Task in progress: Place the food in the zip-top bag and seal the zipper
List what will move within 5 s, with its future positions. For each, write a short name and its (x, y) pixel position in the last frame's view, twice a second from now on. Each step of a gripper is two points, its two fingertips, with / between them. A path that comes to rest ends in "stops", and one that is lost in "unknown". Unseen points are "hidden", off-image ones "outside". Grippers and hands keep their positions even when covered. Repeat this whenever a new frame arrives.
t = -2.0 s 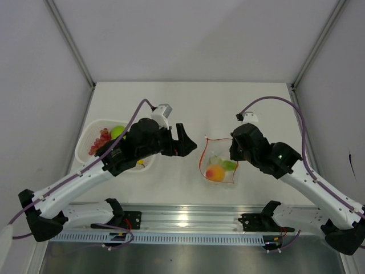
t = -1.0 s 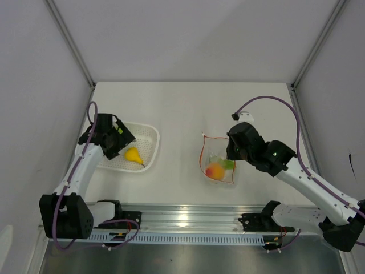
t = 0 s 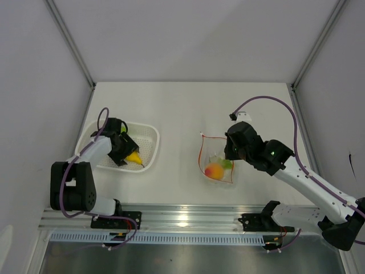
clear zip-top bag with orange zipper: (218, 162) (218, 162) (217, 162) (216, 163) (214, 164) (213, 165) (210, 165) (211, 166) (210, 166) (210, 165) (213, 155)
orange-red peach: (214, 171) (214, 171) (213, 172) (212, 173) (210, 174) (209, 175) (207, 177) (210, 180) (209, 180) (208, 179) (206, 167)
green leafy vegetable: (223, 163) (222, 163) (221, 163) (219, 163) (218, 164) (217, 164) (215, 165) (215, 164) (215, 164) stops
yellow pear: (133, 156) (142, 139) (155, 131) (178, 141) (188, 141) (198, 142) (204, 144) (212, 175) (211, 177) (211, 176) (214, 163)
robot's left gripper: (126, 163)/(137, 152) (128, 152)/(135, 145) (157, 130)/(163, 132) (181, 143)/(188, 150) (193, 137)/(201, 145) (199, 137)/(206, 145) (200, 143)/(208, 150) (188, 137)/(205, 149) (182, 143)/(198, 154) (195, 168)/(199, 172) (200, 152)/(200, 152)
robot's right gripper: (225, 150)/(225, 150) (224, 151)/(224, 151) (221, 151)/(221, 151) (220, 151)/(220, 151) (218, 150)/(218, 150) (214, 151)/(214, 151) (212, 149)/(212, 149) (212, 149)/(212, 149) (212, 149)/(212, 149) (212, 149)/(212, 149) (225, 135)/(225, 135)

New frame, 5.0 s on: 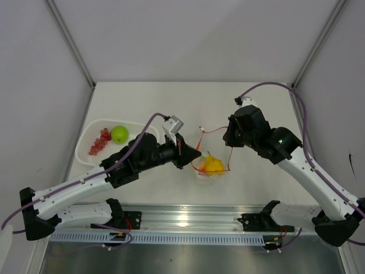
clear zip-top bag with orange zipper: (213, 156) (215, 154) (218, 159) stops
orange-red peach: (206, 168) (208, 166) (212, 170) (217, 174) (215, 174) stops
green leafy vegetable: (214, 170) (215, 154) (223, 159) (229, 161) stops
yellow pear: (213, 165) (221, 159) (227, 165) (230, 168) (228, 168) stops
green apple: (119, 134) (119, 134) (119, 134) (119, 134) (120, 134) (120, 135) (120, 135) (120, 134) (125, 134) (156, 132) (188, 140)
robot's left gripper: (201, 153)/(201, 153) (201, 164)/(201, 164) (188, 151)/(199, 155) (147, 133)/(165, 129) (116, 136)/(133, 124) (110, 141)/(124, 128) (111, 139)/(125, 126) (113, 140)/(125, 128) (116, 141)/(127, 130) (130, 130)/(142, 120) (187, 141)/(194, 146)
robot's right gripper: (224, 137)/(224, 137) (227, 147)/(227, 147) (229, 142)/(229, 142) (227, 147)/(227, 147) (228, 147)/(228, 147) (228, 147)/(228, 147) (229, 147)/(229, 147) (229, 147)/(229, 147) (229, 147)/(229, 147) (227, 147)/(227, 147) (224, 147)/(224, 147)

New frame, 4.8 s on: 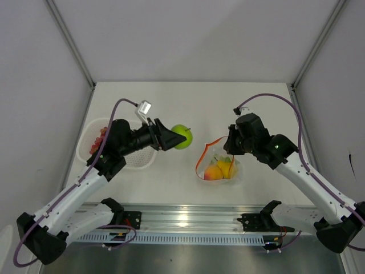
orange-red peach: (213, 173) (213, 174) (210, 172) (210, 172) (213, 173) (215, 175) (213, 171) (216, 169) (216, 167) stops
green apple: (181, 136) (204, 149) (210, 154) (210, 164) (214, 172) (216, 174) (220, 170) (226, 170) (225, 167) (222, 163) (224, 166)
robot's left gripper: (176, 134)/(185, 136) (203, 150)/(213, 158) (204, 151)/(218, 158) (201, 150)/(218, 161) (190, 141)/(209, 151) (192, 159)/(206, 167) (207, 162)/(207, 162) (210, 154)/(210, 154) (210, 158)/(210, 158) (206, 159)/(206, 159) (208, 157)/(208, 157)
robot's right gripper: (225, 147)/(225, 147) (223, 147)/(223, 147) (223, 146)/(223, 146) (223, 146)/(223, 146) (224, 147)/(224, 147) (225, 147)/(225, 147) (230, 146)/(230, 146) (239, 144)/(239, 144) (237, 132)/(237, 132) (228, 147)/(228, 147) (230, 143)/(230, 143)

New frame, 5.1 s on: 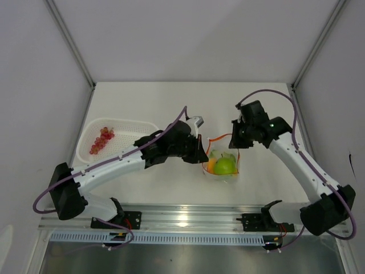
clear zip-top bag with orange zipper: (221, 159) (217, 163) (213, 168) (211, 170) (223, 162) (227, 160) (222, 164) stops
orange-red peach: (215, 166) (208, 168) (200, 170) (198, 172) (215, 167) (222, 168) (214, 172) stops
green leafy vegetable: (224, 156) (213, 169) (203, 182) (199, 188) (227, 167) (240, 157) (233, 162) stops
yellow pear: (228, 167) (221, 174) (214, 181) (214, 183) (232, 172) (237, 168) (229, 174) stops
green apple: (225, 167) (221, 165) (217, 162) (213, 161) (220, 151) (222, 149) (215, 154) (214, 155) stops
robot's left gripper: (208, 159)/(208, 159) (209, 154)/(209, 154) (212, 146)/(212, 146) (207, 162)/(207, 162) (173, 137)/(190, 140) (123, 132)/(142, 123) (106, 130)/(126, 128) (97, 134)/(116, 137) (95, 135)/(113, 139) (97, 135)/(113, 139) (99, 133)/(112, 137)
robot's right gripper: (230, 146)/(230, 146) (231, 140)/(231, 140) (229, 153)/(229, 153) (230, 152)/(230, 152) (232, 143)/(232, 143) (227, 148)/(227, 148) (222, 148)/(222, 148) (219, 150)/(219, 150) stops

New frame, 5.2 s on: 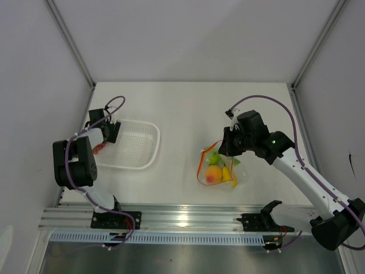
clear zip-top bag with orange zipper: (221, 165) (221, 165) (221, 165) (221, 165) (221, 165) (221, 166) (220, 167) (218, 166) (216, 164) (215, 163) (213, 162)
orange-red peach: (213, 174) (213, 174) (213, 174) (213, 174) (213, 175) (212, 175) (211, 176) (210, 175) (209, 173) (209, 171) (205, 170)
yellow pear: (229, 176) (228, 176) (228, 176) (228, 176) (228, 177) (228, 178) (227, 178) (227, 178) (226, 177) (225, 176) (221, 174)
bunch of red grapes: (102, 141) (102, 141) (102, 142) (103, 142) (102, 140) (104, 137) (111, 132) (126, 121) (157, 128) (182, 138) (199, 145)
robot's left gripper: (100, 134)/(113, 138) (101, 135)/(110, 137) (104, 136)/(108, 137) (103, 138)/(106, 138) (101, 135)/(103, 135) (100, 133)/(103, 133) (107, 130)/(110, 130) (123, 118)/(125, 118) (153, 125)/(155, 126) (181, 137)/(182, 138) (198, 140)/(199, 140)
robot's right gripper: (219, 151)/(219, 151) (219, 151)/(219, 151) (218, 152)/(218, 152) (218, 152)/(218, 152) (218, 152)/(218, 152) (217, 154)/(217, 154) (215, 155)/(215, 155) (213, 152)/(213, 152) (212, 149)/(212, 149) (212, 149)/(212, 149) (211, 146)/(211, 146)

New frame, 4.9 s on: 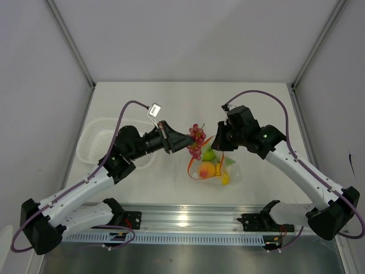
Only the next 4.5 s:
clear zip-top bag with orange zipper: (214, 162) (211, 160) (212, 162) (212, 163) (215, 163) (216, 164) (213, 169) (203, 179) (197, 177) (201, 176)
orange-red peach: (206, 170) (202, 168) (203, 168) (204, 170) (206, 170) (208, 170) (209, 171) (200, 177) (191, 173) (196, 170)
green leafy vegetable: (228, 162) (225, 162) (224, 162) (225, 163) (225, 163) (225, 163) hidden (215, 191) (209, 189) (210, 190)
yellow pear: (222, 174) (218, 174) (219, 175) (219, 177) (221, 177) (223, 179) (216, 183) (199, 196) (191, 192) (191, 190)
green apple: (208, 153) (206, 149) (205, 150) (204, 152) (206, 152) (206, 153) (214, 157) (212, 166) (209, 166) (215, 167)
bunch of red grapes: (196, 142) (207, 156) (211, 167) (212, 170) (214, 171) (217, 172) (214, 180) (201, 189) (191, 183) (193, 182)
robot's left gripper: (195, 139)/(196, 139) (206, 149)/(208, 150) (198, 150)/(210, 155) (190, 152)/(204, 159) (192, 163)/(207, 170) (203, 171)/(203, 171) (218, 156)/(218, 156) (205, 164)/(205, 164) (195, 157)/(195, 157) (202, 156)/(202, 156)
robot's right gripper: (212, 147)/(212, 147) (213, 145)/(213, 145) (215, 145)/(215, 145) (215, 147)/(215, 147) (216, 147)/(216, 147) (219, 148)/(219, 148) (225, 156)/(225, 156) (205, 169)/(205, 169) (189, 167)/(190, 166) (188, 158)/(201, 155)

